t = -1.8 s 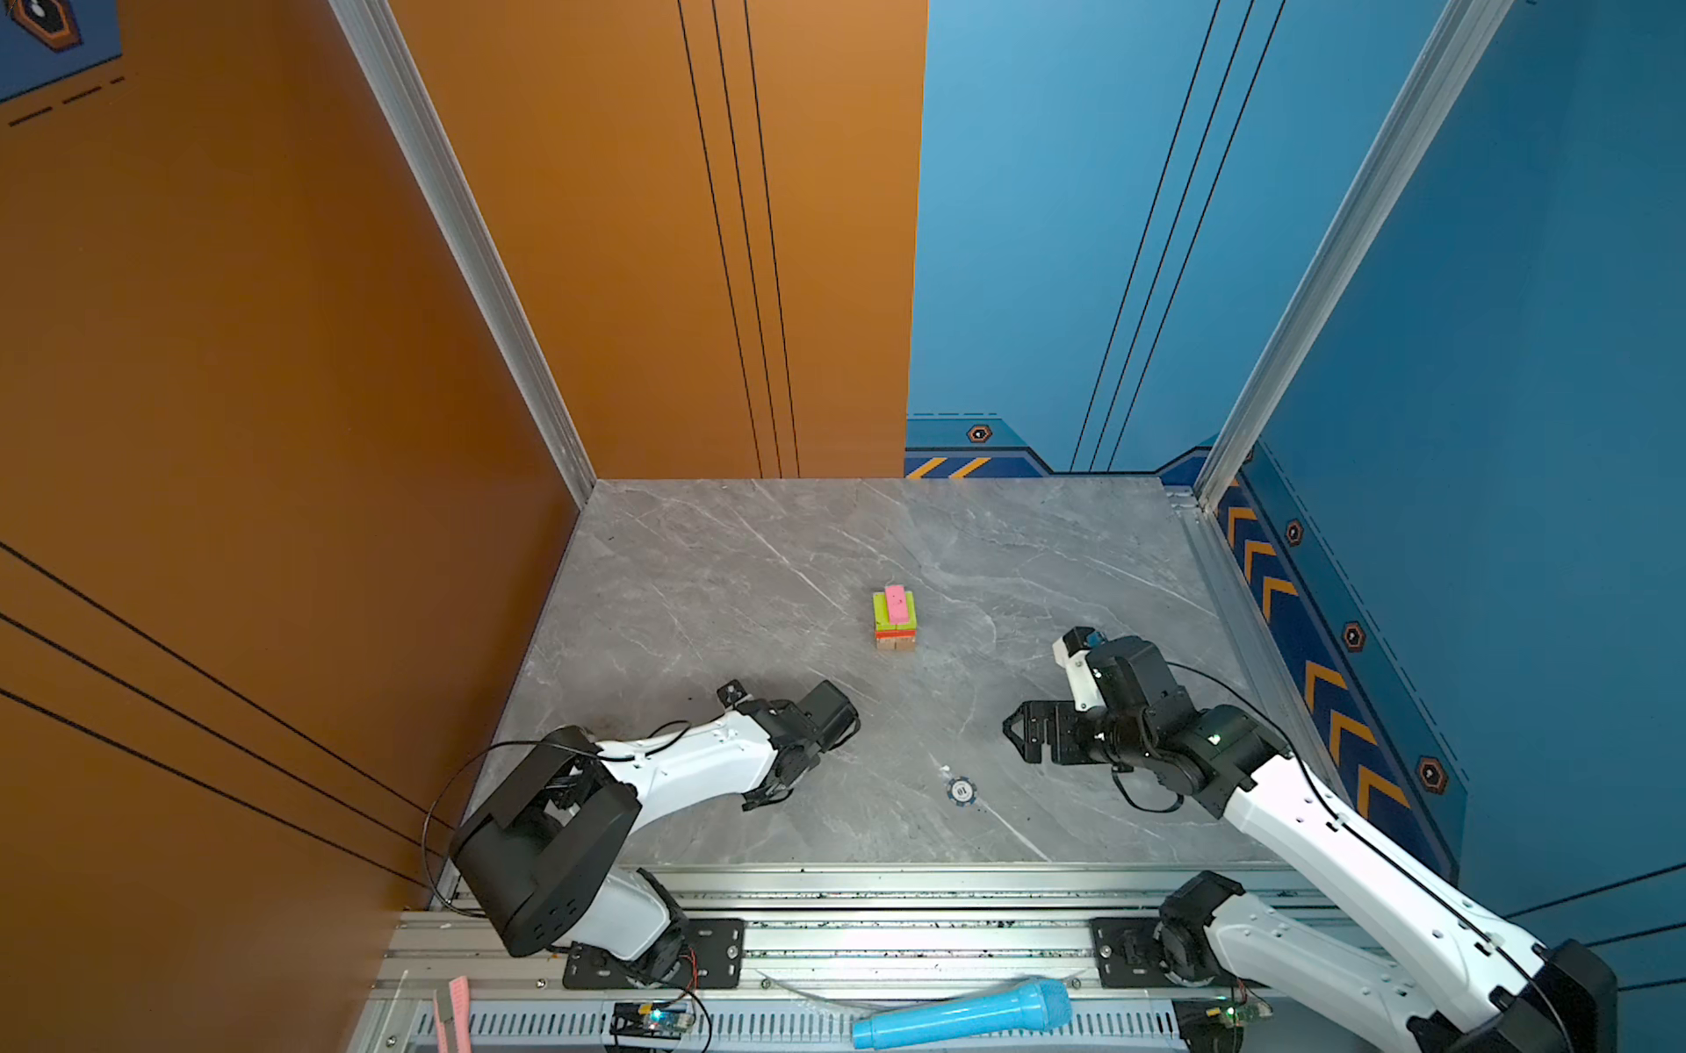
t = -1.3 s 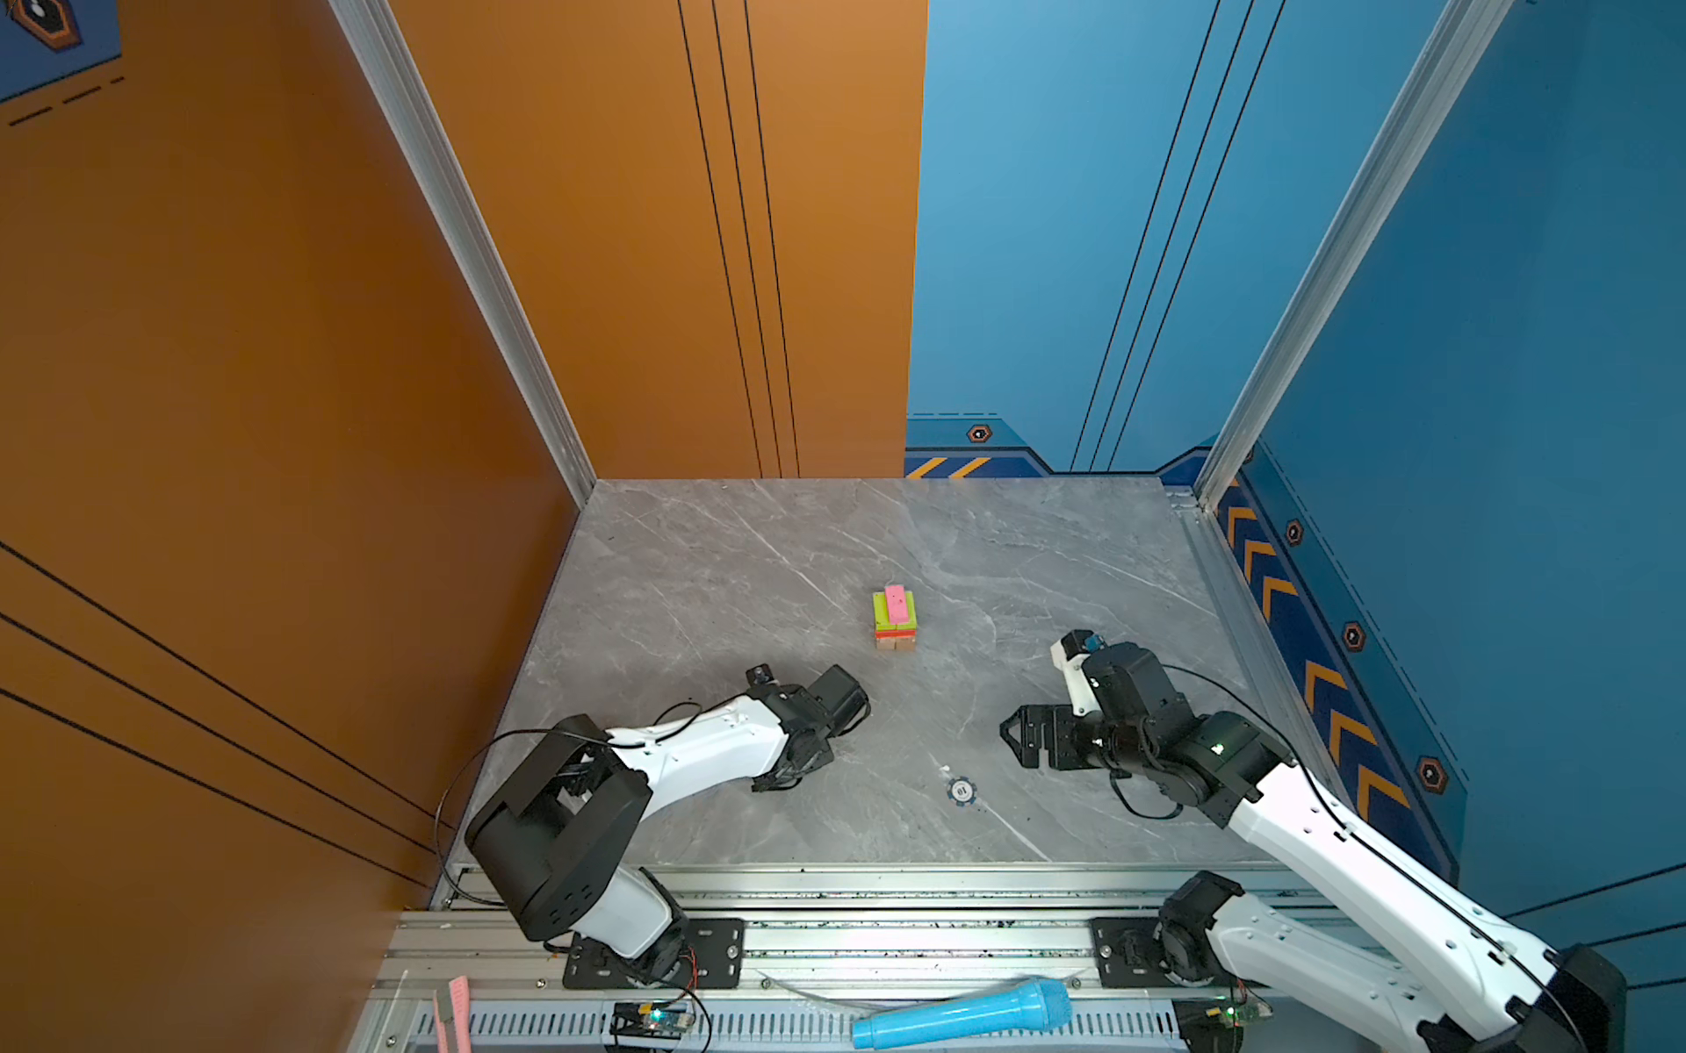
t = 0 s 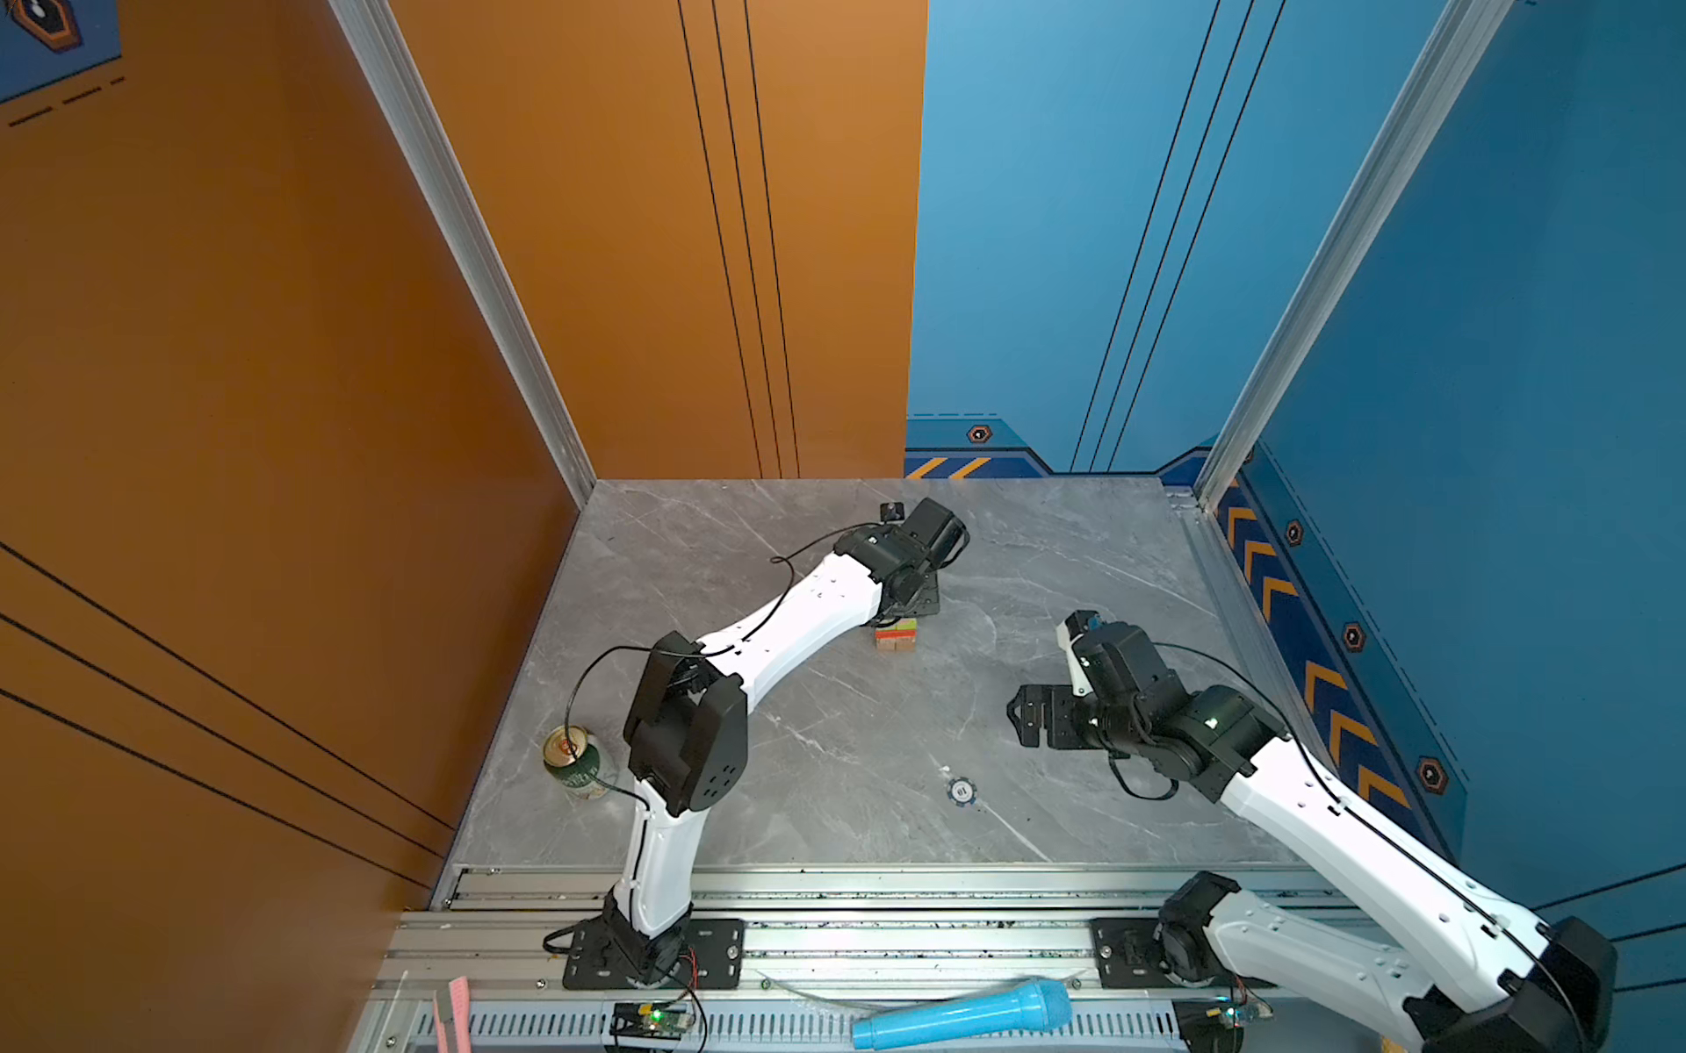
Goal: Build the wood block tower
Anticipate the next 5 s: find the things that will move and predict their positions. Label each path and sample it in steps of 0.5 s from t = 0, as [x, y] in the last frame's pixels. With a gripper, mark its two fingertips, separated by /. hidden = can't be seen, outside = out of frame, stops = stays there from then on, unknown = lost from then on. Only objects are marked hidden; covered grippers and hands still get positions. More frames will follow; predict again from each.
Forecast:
robot's left gripper: [890, 596]/[910, 595] [893, 594]/[913, 593] [890, 597]/[910, 596] [890, 594]/[909, 593] [890, 597]/[909, 596] [890, 598]/[910, 597] [890, 597]/[912, 596] [881, 594]/[925, 592] [863, 554]/[936, 556] [730, 658]/[807, 654] [717, 707]/[792, 702]
robot's right gripper: [1009, 711]/[1077, 711] [1012, 704]/[1080, 706] [1015, 703]/[1083, 706] [1017, 702]/[1085, 706] [1020, 704]/[1089, 709] [1022, 704]/[1091, 709] [1024, 703]/[1092, 708] [1026, 701]/[1094, 706] [1052, 698]/[1122, 707] [1064, 695]/[1135, 709] [959, 617]/[1011, 618]

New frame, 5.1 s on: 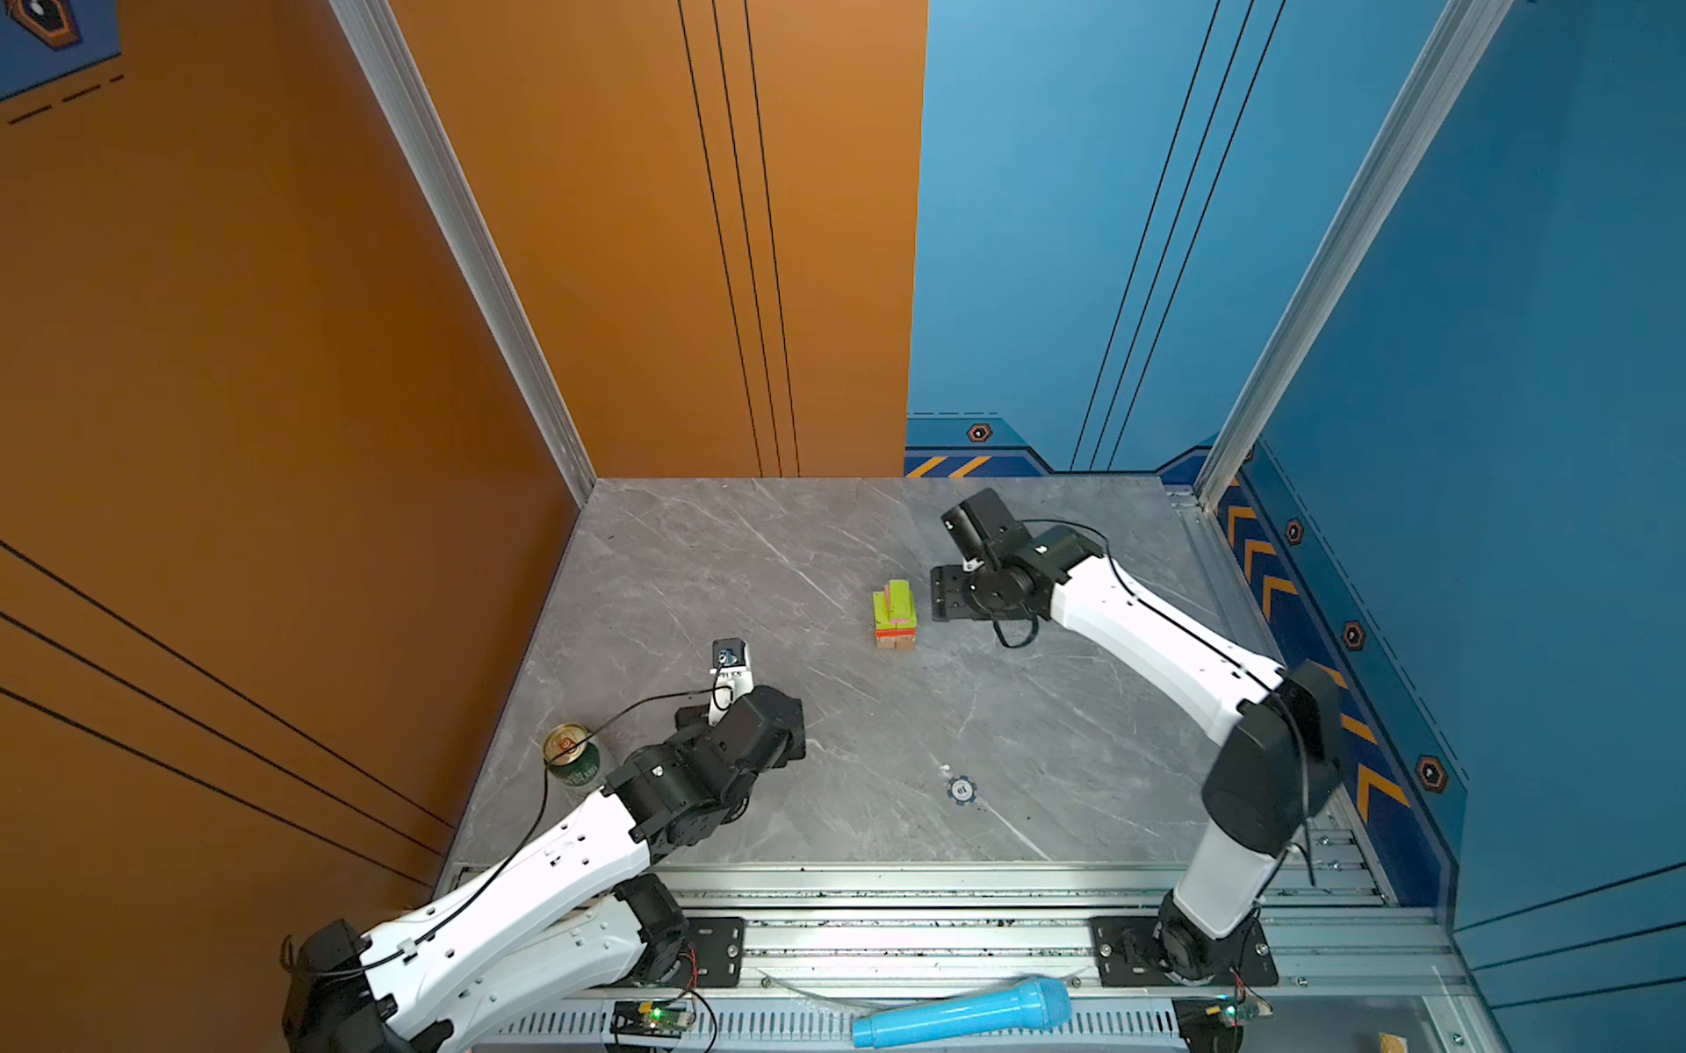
robot's left gripper: [717, 710]/[791, 705] [706, 725]/[778, 717] [693, 731]/[763, 718] [690, 732]/[760, 718] [690, 733]/[760, 718] [690, 732]/[759, 718] [683, 733]/[752, 716] [682, 709]/[755, 697] [661, 666]/[734, 659] [627, 661]/[697, 647] [628, 655]/[694, 640]
robot's right gripper: [937, 603]/[987, 602] [881, 587]/[928, 581] [877, 590]/[914, 584] [879, 594]/[911, 588] [883, 594]/[907, 590] [868, 591]/[916, 584] [887, 543]/[957, 534] [1081, 624]/[1159, 635] [1122, 655]/[1197, 679] [1108, 660]/[1180, 674] [1126, 654]/[1196, 673]

